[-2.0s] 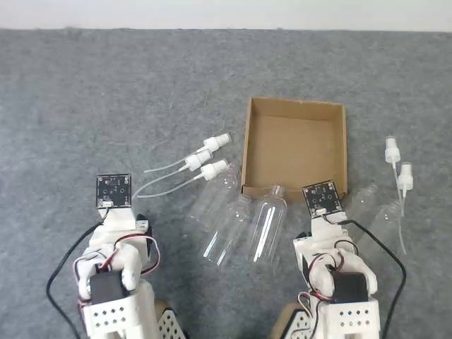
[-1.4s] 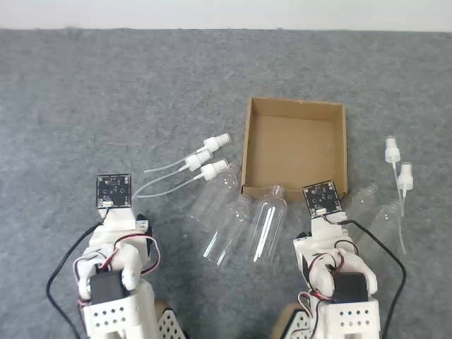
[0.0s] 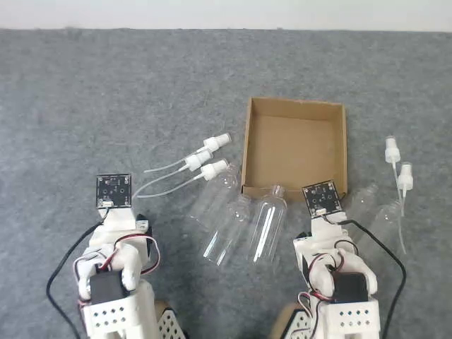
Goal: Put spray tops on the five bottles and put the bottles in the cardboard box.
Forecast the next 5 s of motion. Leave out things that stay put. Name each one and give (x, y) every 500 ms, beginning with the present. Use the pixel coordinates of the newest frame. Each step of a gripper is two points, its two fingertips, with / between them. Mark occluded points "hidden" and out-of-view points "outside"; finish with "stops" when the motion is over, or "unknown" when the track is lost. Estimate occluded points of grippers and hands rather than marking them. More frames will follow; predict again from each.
white spray top: (404, 201) (404, 201) (404, 201) hidden (404, 201) (404, 201) (339, 185) (273, 170) (225, 163) (203, 168) (191, 170)
right gripper: (312, 230)/(319, 229) (309, 217)/(317, 215) (332, 196)/(345, 195) (394, 164)/(415, 165) (404, 169)/(423, 172) (400, 178)/(417, 180) (333, 160)/(349, 160) (266, 142)/(281, 140) (219, 135)/(234, 133) (203, 143)/(216, 146) (196, 148)/(210, 151)

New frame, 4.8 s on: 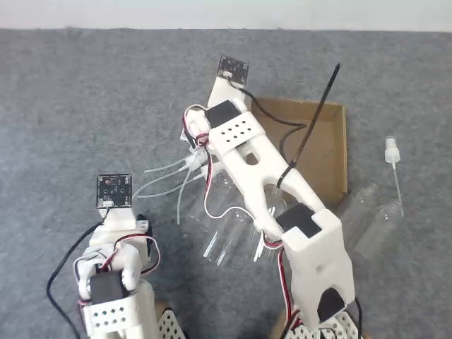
white spray top: (190, 172) (192, 168) (195, 164) stops
white spray top: (395, 169) (395, 169) (395, 169) (395, 169) (395, 169) (395, 169) hidden hidden hidden (232, 164) (194, 179)
right gripper: (193, 148)/(206, 153) (201, 147)/(216, 148) (209, 146)/(226, 144) (233, 145)/(252, 140) (319, 145)/(338, 142) (386, 147)/(406, 145) (384, 153)/(401, 151) (384, 145)/(397, 144) (346, 121)/(361, 122) (220, 138)/(234, 136) (195, 153)/(208, 157)

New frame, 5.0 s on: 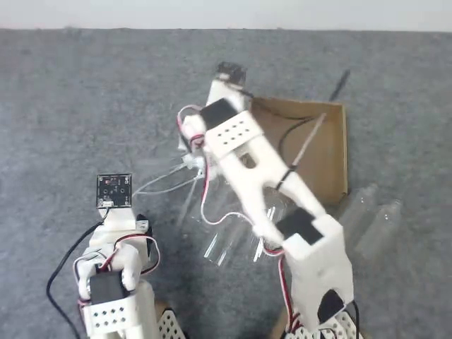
white spray top: (194, 179) (192, 180) (191, 181) (190, 182) (190, 182) (190, 182) (190, 182) (190, 182) (190, 182) (188, 182) (181, 182)
left gripper: (127, 223)/(134, 223) (127, 223)/(134, 223) (127, 223)/(134, 223) (127, 223)/(134, 223) (127, 223)/(134, 223) (122, 208)/(134, 212) (116, 193)/(134, 200) (122, 176)/(144, 186) (166, 158)/(188, 167) (180, 159)/(200, 166) (174, 157)/(187, 162)
right gripper: (195, 153)/(208, 157) (248, 158)/(265, 161) (301, 163)/(322, 164) (347, 174)/(372, 174) (366, 208)/(395, 213) (376, 218)/(404, 217) (386, 228)/(412, 220) (393, 236)/(418, 223) stops

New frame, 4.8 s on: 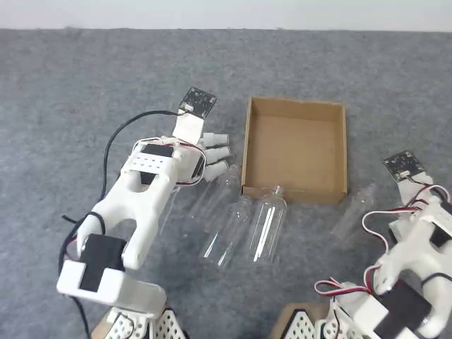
white spray top: (181, 182) hidden hidden hidden hidden hidden (116, 138) (106, 110) (130, 103) (149, 113) (163, 126)
left gripper: (184, 160)/(196, 165) (160, 154)/(174, 158) (136, 143)/(150, 147) (136, 145)/(150, 149) (136, 146)/(150, 150) (132, 134)/(149, 137) (108, 108)/(130, 108) (84, 86)/(109, 82) (102, 76)/(126, 71) (125, 87)/(146, 83) (143, 100)/(163, 98)
right gripper: (393, 236)/(418, 223) (393, 236)/(418, 223) (395, 232)/(421, 221) (392, 224)/(417, 213) (396, 216)/(421, 205) (377, 192)/(405, 183) (291, 171)/(319, 159) (202, 191)/(227, 169) (180, 201)/(205, 176) (175, 193)/(200, 167) (175, 192)/(199, 165)

